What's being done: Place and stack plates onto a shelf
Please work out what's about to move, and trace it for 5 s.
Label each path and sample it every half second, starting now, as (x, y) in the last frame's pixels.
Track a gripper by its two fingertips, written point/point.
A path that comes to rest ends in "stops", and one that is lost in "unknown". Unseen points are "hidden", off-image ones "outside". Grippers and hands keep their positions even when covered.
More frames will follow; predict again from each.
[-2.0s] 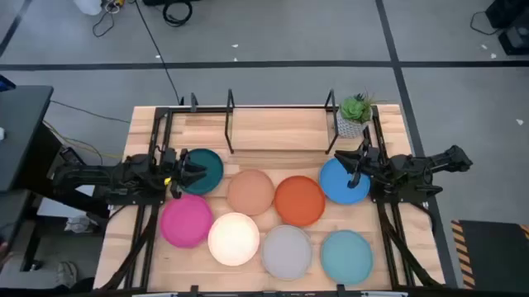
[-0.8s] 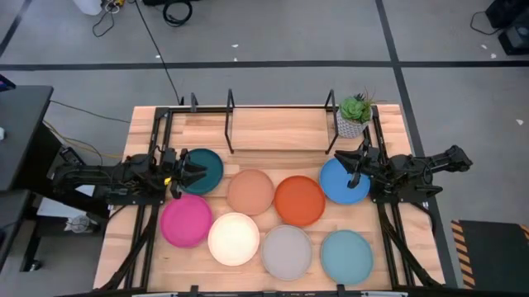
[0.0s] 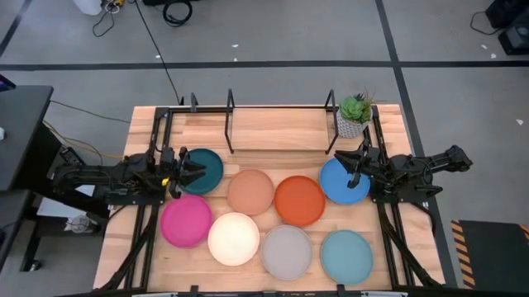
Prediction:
orange plate: (299, 200) (299, 200) (299, 200) (299, 200) (299, 200) (300, 200) (300, 199) (299, 197) (293, 185) (284, 158) (269, 135)
robot's left gripper: (207, 167)/(206, 173) (210, 186)/(207, 192) (233, 179)/(233, 188) (259, 185)/(258, 194) (276, 206)/(272, 215) (283, 209)/(278, 217) (282, 209)/(278, 213) (280, 212)/(280, 212) (280, 201)/(280, 201) (279, 176)/(279, 177) (274, 154)/(274, 154)
robot's right gripper: (334, 154)/(335, 151) (347, 140)/(348, 138) (335, 148)/(336, 145) (327, 148)/(329, 145) (326, 150)/(327, 148) (321, 163)/(322, 160) stops

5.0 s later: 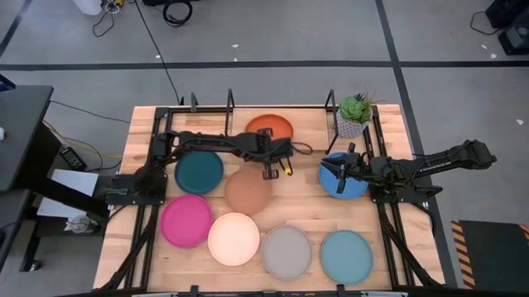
orange plate: (269, 135) (263, 132) (257, 128) stops
peach plate: (248, 191) (248, 191) (248, 191) (248, 191) (248, 191) (248, 191) (248, 191) (248, 191) (249, 189) (260, 180) (281, 158)
robot's left gripper: (274, 154)/(274, 154) (265, 145)/(265, 145) (264, 144)/(265, 145) (269, 149)/(270, 154) (269, 188)/(268, 193) (265, 202)/(266, 207) (265, 203)/(268, 209) (264, 205)/(266, 210) (262, 206)/(263, 208) (277, 212)/(277, 212) (290, 183)/(290, 183)
robot's right gripper: (321, 162)/(322, 159) (321, 162)/(322, 160) (320, 165)/(321, 162) (320, 165)/(321, 162) (320, 164)/(321, 161) (321, 161)/(322, 158) (320, 167)/(320, 164) (319, 171)/(319, 168) (318, 172)/(319, 168) (318, 172)/(318, 169) (319, 166)/(319, 163)

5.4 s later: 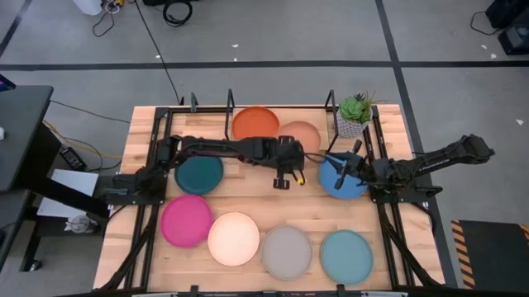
peach plate: (298, 141) (301, 136) (304, 132) (303, 134) (304, 134) (305, 130) stops
robot's left gripper: (295, 165)/(295, 165) (300, 158)/(300, 158) (299, 153)/(299, 154) (304, 152)/(303, 156) (304, 154)/(303, 158) (302, 150)/(301, 154) (296, 161)/(296, 165) (250, 185)/(251, 189) (235, 189)/(236, 192) (220, 186)/(222, 188) (215, 182)/(219, 187)

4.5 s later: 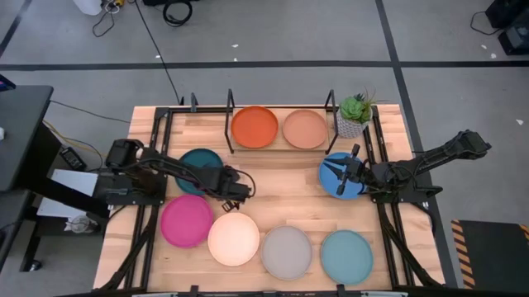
dark teal plate: (199, 171) (199, 170) (199, 169) (214, 173) (253, 165) (270, 140) (262, 124) (257, 127) stops
robot's left gripper: (220, 186)/(222, 188) (215, 182)/(219, 187) (216, 184)/(217, 185) (224, 188)/(224, 188) (254, 183)/(254, 184) (273, 154)/(273, 154) (265, 146)/(265, 146) (258, 149)/(258, 149) (255, 147)/(255, 148) (254, 146)/(254, 147) (254, 142)/(254, 146)

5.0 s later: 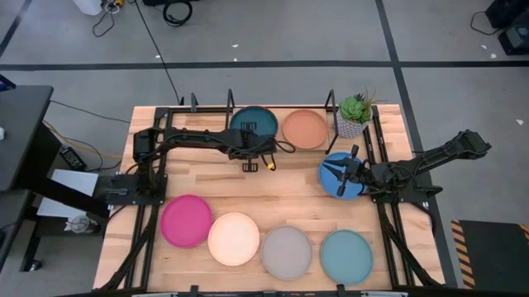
bright blue plate: (343, 176) (343, 176) (343, 176) (343, 176) (343, 176) (343, 176) (343, 176) (343, 176) (338, 178) (317, 178) (296, 172)
robot's left gripper: (254, 142)/(254, 146) (273, 160)/(274, 165) (270, 188)/(270, 193) (275, 186)/(274, 190) (265, 188)/(265, 191) (259, 191)/(258, 194) (257, 191)/(257, 193) (258, 191)/(257, 193) (254, 196)/(254, 199) (248, 197)/(247, 200) (229, 188)/(228, 190)
robot's right gripper: (323, 164)/(324, 161) (323, 164)/(324, 161) (323, 164)/(324, 161) (316, 171)/(317, 168) (307, 180)/(308, 177) (324, 191)/(325, 187) (331, 201)/(336, 193) (334, 199)/(335, 196) (331, 200)/(331, 200) (314, 203)/(314, 203) (295, 198)/(295, 198)

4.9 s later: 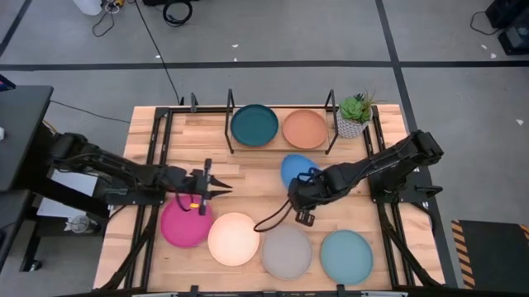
bright blue plate: (302, 175) (272, 161) (265, 146) (258, 131) (254, 120) (255, 123) stops
robot's left gripper: (232, 188)/(232, 191) (222, 186)/(222, 188) stops
robot's right gripper: (300, 200)/(300, 200) (278, 188)/(278, 188) (273, 166)/(273, 165) (272, 148)/(272, 148) (267, 143)/(267, 143) (265, 143)/(264, 140) (265, 163)/(263, 157) (275, 196)/(274, 190) (287, 220)/(286, 214) (287, 228)/(287, 222) (291, 231)/(291, 225)

